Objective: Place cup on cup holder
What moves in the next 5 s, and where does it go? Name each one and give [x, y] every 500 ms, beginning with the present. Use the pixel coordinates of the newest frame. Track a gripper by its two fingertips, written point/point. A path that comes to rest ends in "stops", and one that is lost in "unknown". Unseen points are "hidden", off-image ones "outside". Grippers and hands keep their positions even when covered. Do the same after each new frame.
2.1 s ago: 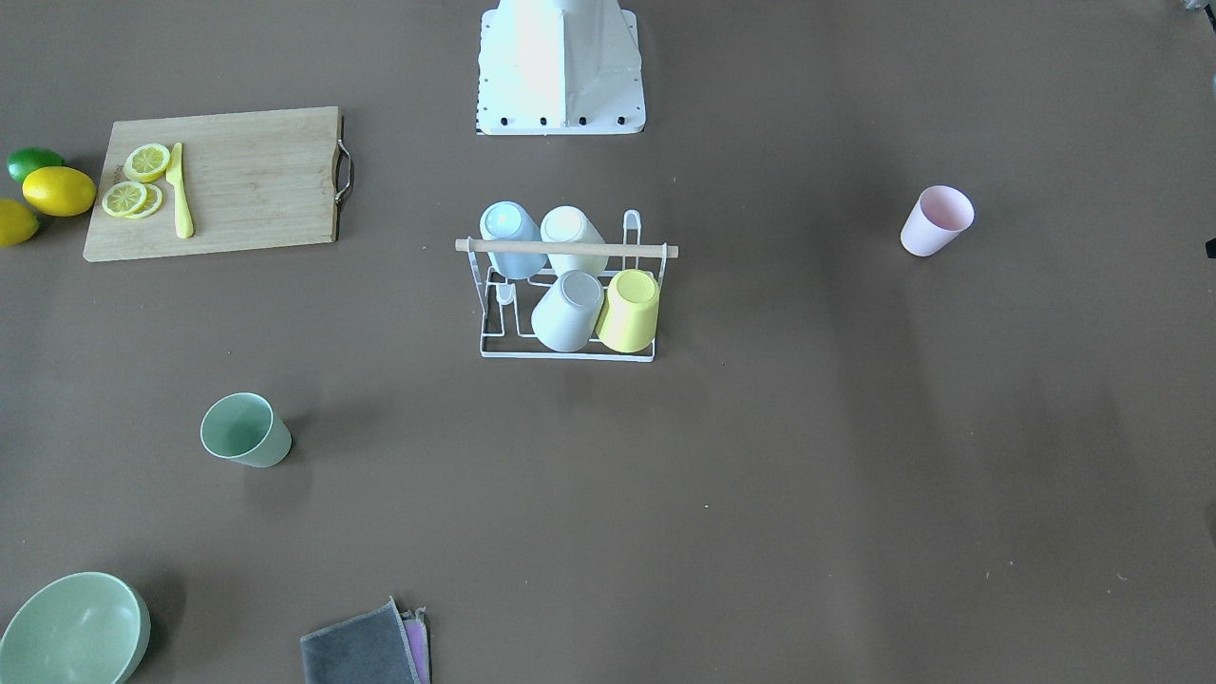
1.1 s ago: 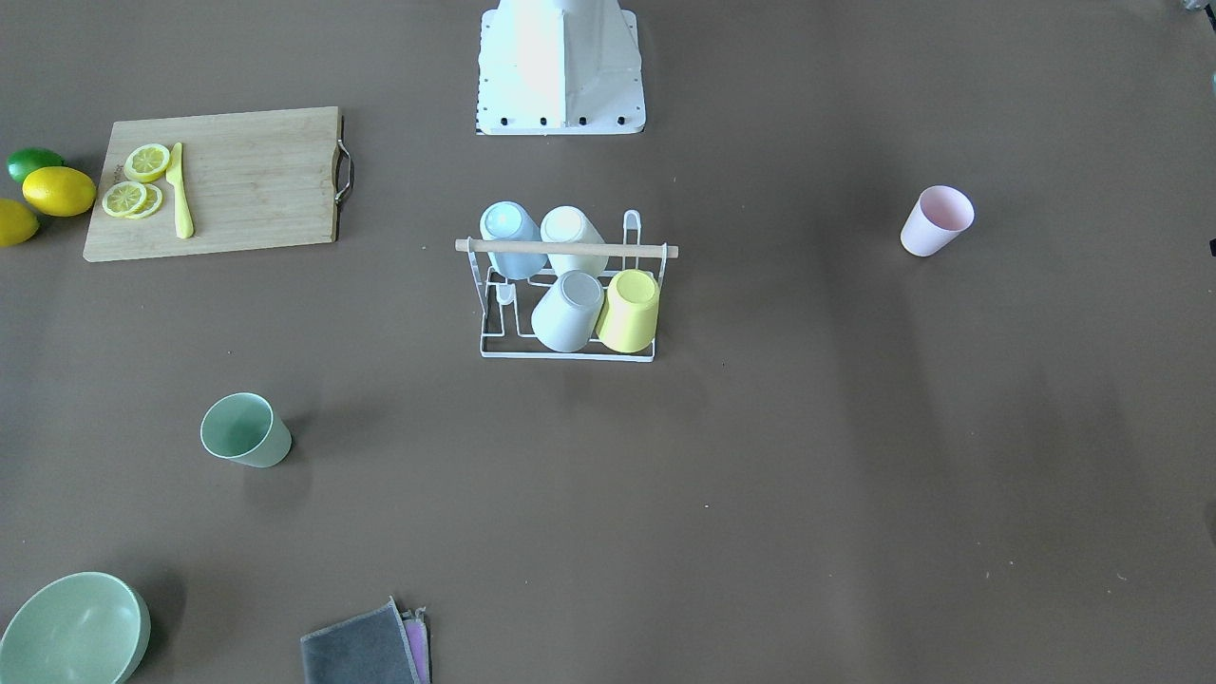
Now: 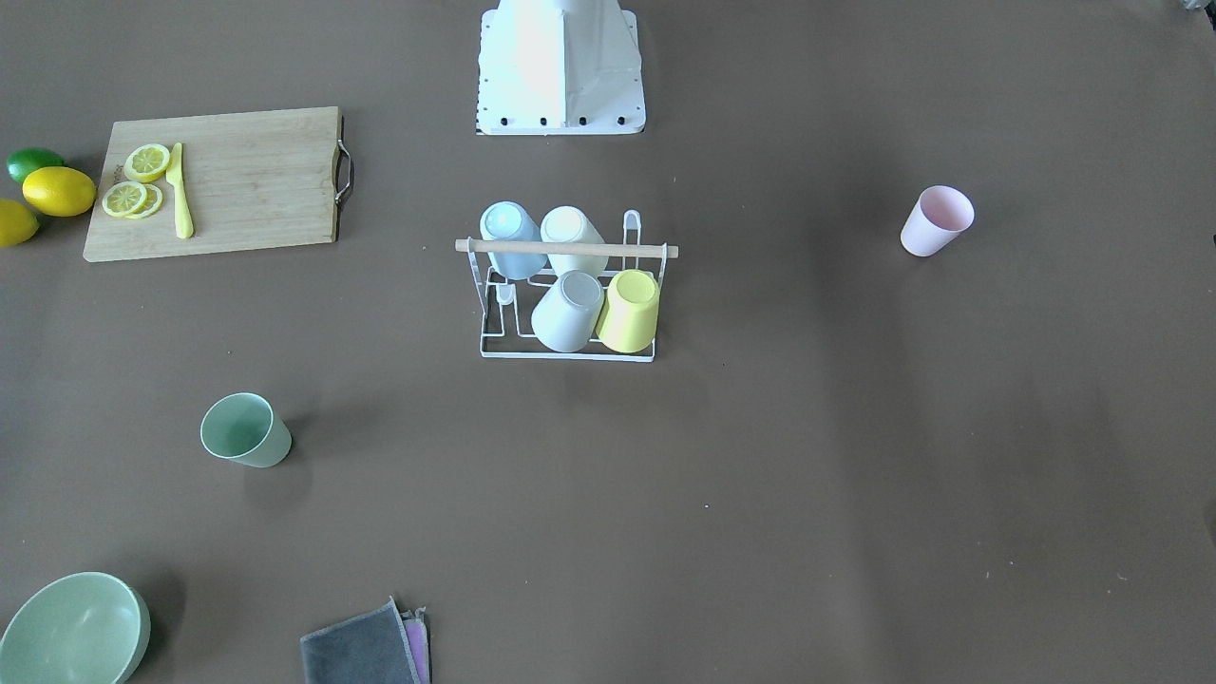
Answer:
robot's left gripper: outside outside outside/[1200, 210] [1180, 227]/[1106, 216] [1093, 255]/[1018, 236] [985, 262]/[919, 238] [960, 253]/[898, 228] [959, 250]/[900, 223] [957, 240]/[900, 210] [963, 240]/[910, 206] [970, 244]/[920, 206]
robot's right gripper: outside outside outside outside outside outside [55, 357]/outside [137, 449]/[40, 473] [227, 505]/[133, 526] [289, 510]/[202, 530] [286, 512]/[203, 531]

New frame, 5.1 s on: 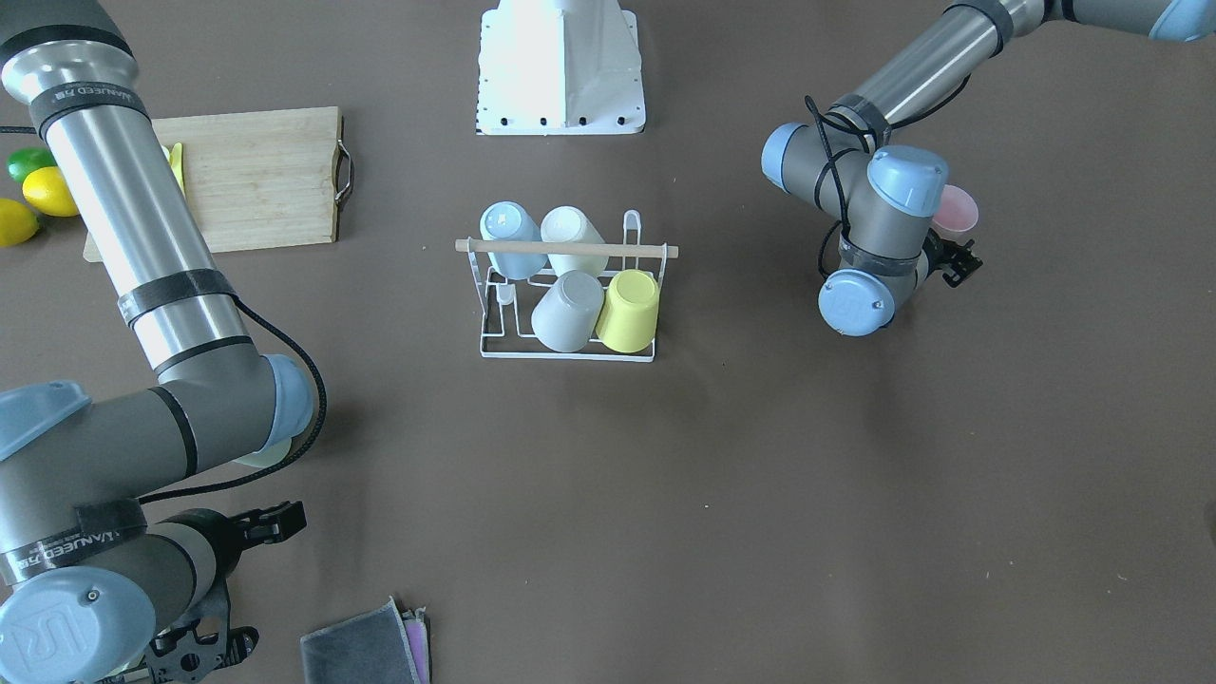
pink cup: [939, 220] [941, 220] [942, 220] [944, 220] [960, 215] [959, 218] [959, 216] [956, 196] [897, 183] [839, 171] [781, 160]
mint green cup: [245, 429] hidden hidden hidden hidden hidden [249, 425] [254, 422] [281, 428] [308, 433] [336, 434]
robot's left gripper: [968, 244]/[919, 206] [962, 235]/[916, 195] [973, 234]/[932, 194] [973, 228]/[939, 196] [983, 224]/[949, 193] [1012, 203]/[971, 182] [1002, 205]/[959, 185] [985, 182]/[938, 163] [956, 189]/[908, 166] [886, 179]/[837, 153] [794, 173]/[745, 151]
robot's right gripper: [286, 511]/[204, 530] [292, 489]/[214, 504] [312, 462]/[238, 473] [309, 443]/[235, 455] [302, 431]/[228, 447] [293, 426]/[219, 445] [287, 424]/[232, 439] [296, 431]/[236, 448] [326, 456]/[263, 484] [346, 451]/[281, 491] [372, 420]/[307, 463]

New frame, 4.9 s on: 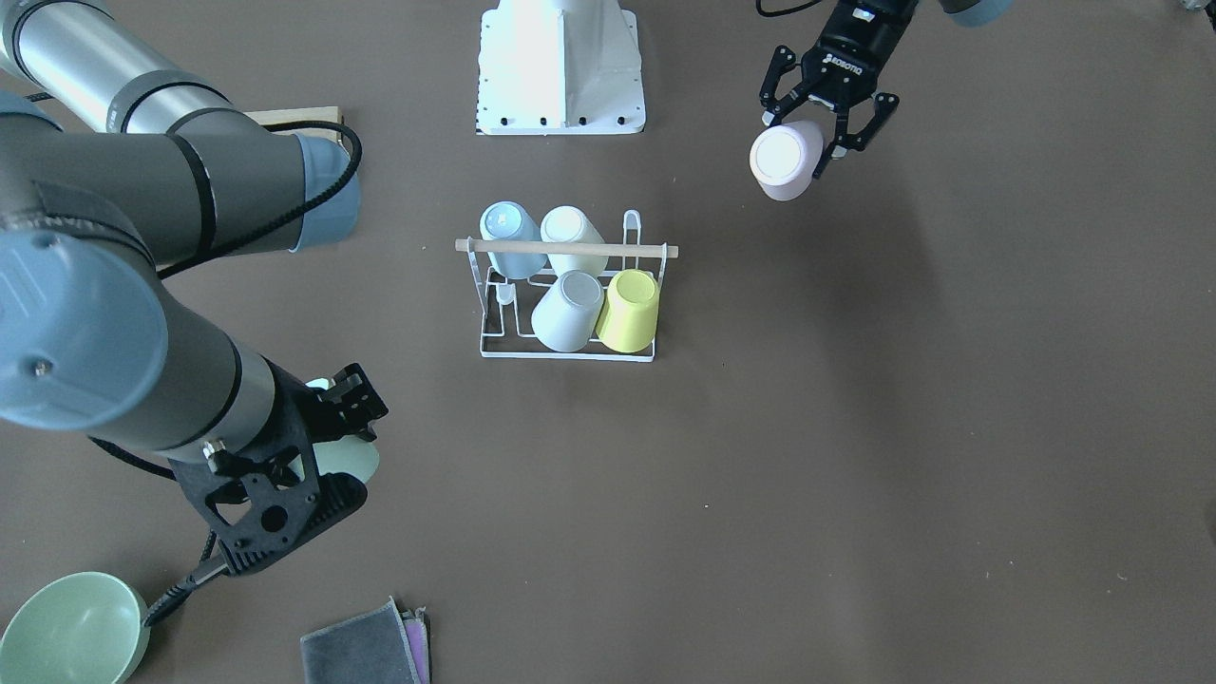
pink cup: [787, 160] [734, 161] [682, 163] [653, 173] [645, 190] [643, 198] [642, 205] [639, 219] [636, 235] stops
mint green cup: [332, 437] [360, 411] [388, 385] [422, 353] [463, 316] [484, 291] [503, 268] [510, 268] [511, 280] [507, 285] [502, 286]
robot's left gripper: [801, 175]/[752, 152] [744, 155]/[694, 138] [698, 169]/[650, 152] [680, 191]/[630, 175] [670, 205]/[620, 189] [670, 212]/[621, 197] [666, 219]/[618, 204] [675, 217]/[611, 198] [681, 215]/[610, 194] [729, 204]/[652, 182] [879, 287]/[797, 261]
robot's right gripper: [371, 426]/[306, 468] [385, 386]/[327, 432] [427, 371]/[372, 422] [458, 335]/[412, 389] [500, 299]/[459, 354] [541, 257]/[504, 313] [542, 243]/[510, 301] [536, 237]/[506, 297] [536, 257]/[508, 316] [548, 281]/[520, 339] [537, 271]/[513, 328]

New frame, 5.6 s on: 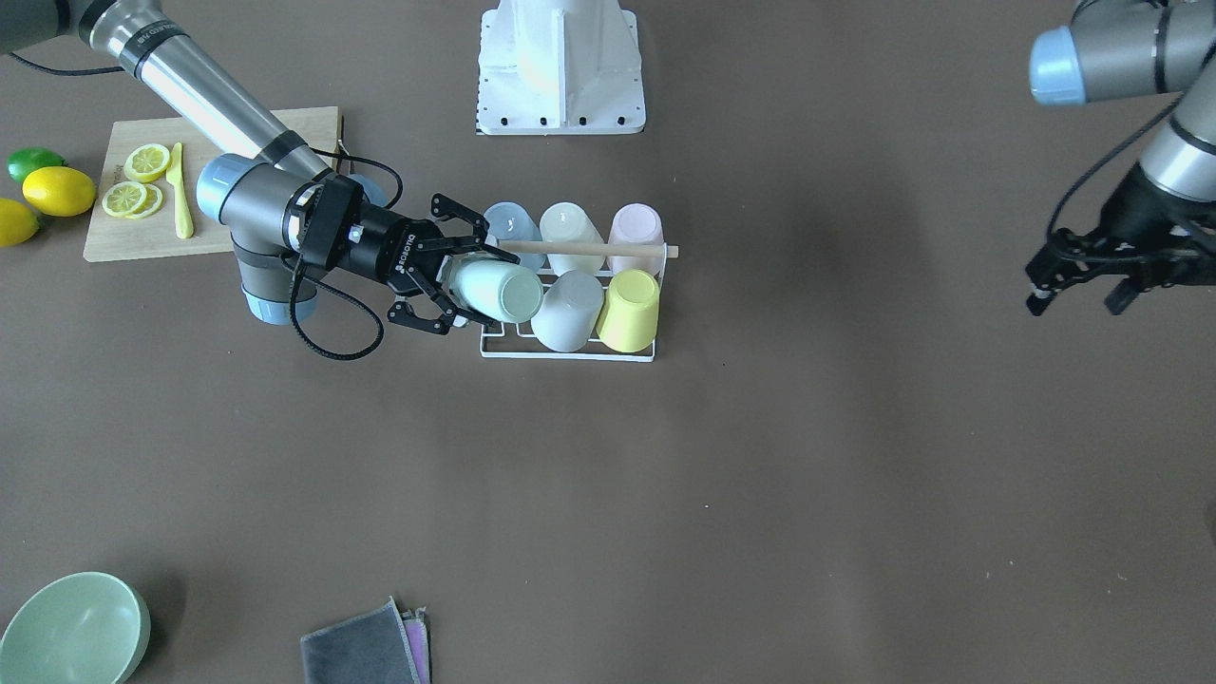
mint green cup: [496, 289] [500, 296] [503, 304] stops
robot's left gripper: [1130, 310]/[1056, 311] outside outside outside outside stops
robot's right gripper: [520, 266]/[498, 323] [515, 251]/[487, 326] [496, 271]/[462, 351] [485, 369]/[425, 447] [456, 439]/[371, 496] [333, 395]/[239, 424] [229, 346]/[138, 358] [147, 300]/[62, 305] [9, 264]/outside outside outside

